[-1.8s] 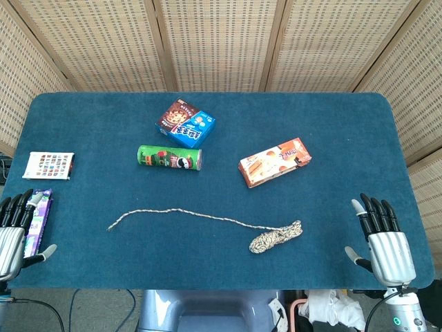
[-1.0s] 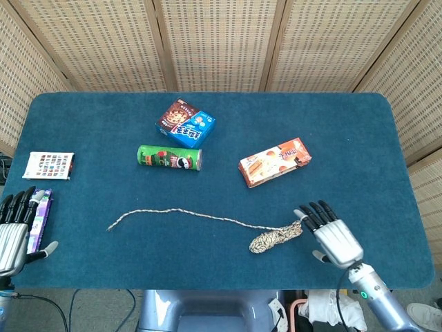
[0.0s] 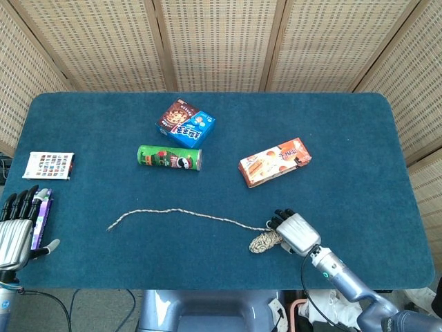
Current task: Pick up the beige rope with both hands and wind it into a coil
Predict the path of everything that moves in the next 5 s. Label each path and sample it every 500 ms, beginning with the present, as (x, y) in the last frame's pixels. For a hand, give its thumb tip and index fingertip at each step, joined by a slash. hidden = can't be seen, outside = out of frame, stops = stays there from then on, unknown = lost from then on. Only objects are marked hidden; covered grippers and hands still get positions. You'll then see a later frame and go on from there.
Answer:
beige rope: (251, 231) (249, 230) (248, 231) (248, 231) (248, 231) (248, 231) (248, 231) (249, 231) (247, 230) (229, 214) (216, 190)
left robot hand: (59, 240)/(47, 190) (61, 239)/(51, 188) (92, 231)/(94, 194) (126, 217)/(129, 197) (134, 214)/(136, 202) (137, 214)/(139, 206) (139, 214)/(141, 208) (137, 211)/(138, 207) (133, 207)/(135, 203) (137, 200)/(140, 195) (144, 199)/(149, 193)
right robot hand: (282, 243)/(268, 225) (278, 239)/(267, 223) (278, 239)/(268, 223) (278, 239)/(269, 223) (278, 239)/(269, 223) (278, 239)/(269, 223) (279, 239)/(270, 223) (279, 239)/(270, 223) (277, 239)/(269, 222) (253, 220)/(246, 203) (234, 193)/(230, 175)

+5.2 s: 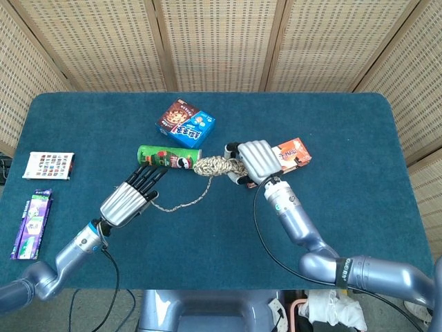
beige rope: (213, 173) (205, 173) (205, 179) (201, 187) (192, 195) (186, 196) (182, 192) (182, 183) (187, 175) (198, 159) (208, 155)
left robot hand: (149, 203)/(155, 197) (168, 201)/(173, 195) (186, 180)/(191, 174) (202, 154)/(206, 149) (196, 133)/(200, 128) (180, 130)/(182, 125) (166, 135)/(169, 131) (151, 144)/(154, 140) (144, 155)/(146, 151) (133, 165)/(136, 161) (136, 181)/(139, 177)
right robot hand: (229, 174)/(227, 156) (220, 174)/(217, 158) (214, 183)/(210, 167) (208, 195)/(203, 178) (200, 206)/(194, 191) (195, 208)/(190, 192) (191, 204)/(188, 185) (191, 193)/(191, 174) (194, 181)/(197, 164) (206, 165)/(209, 148) (218, 158)/(223, 143)

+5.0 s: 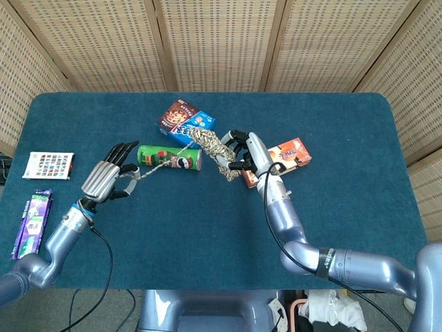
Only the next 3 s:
beige rope: (208, 155) (211, 157) (207, 167) (201, 182) (189, 188) (184, 184) (185, 176)
left robot hand: (135, 181)/(139, 176) (142, 189)/(146, 185) (172, 191)/(176, 188) (186, 173)/(191, 169) (181, 158)/(186, 154) (170, 153)/(174, 150) (165, 162)/(168, 156)
right robot hand: (218, 158)/(222, 142) (220, 158)/(225, 143) (214, 172)/(217, 156) (204, 188)/(203, 172) (195, 195)/(193, 178) (192, 191)/(190, 174) (192, 183)/(192, 166)

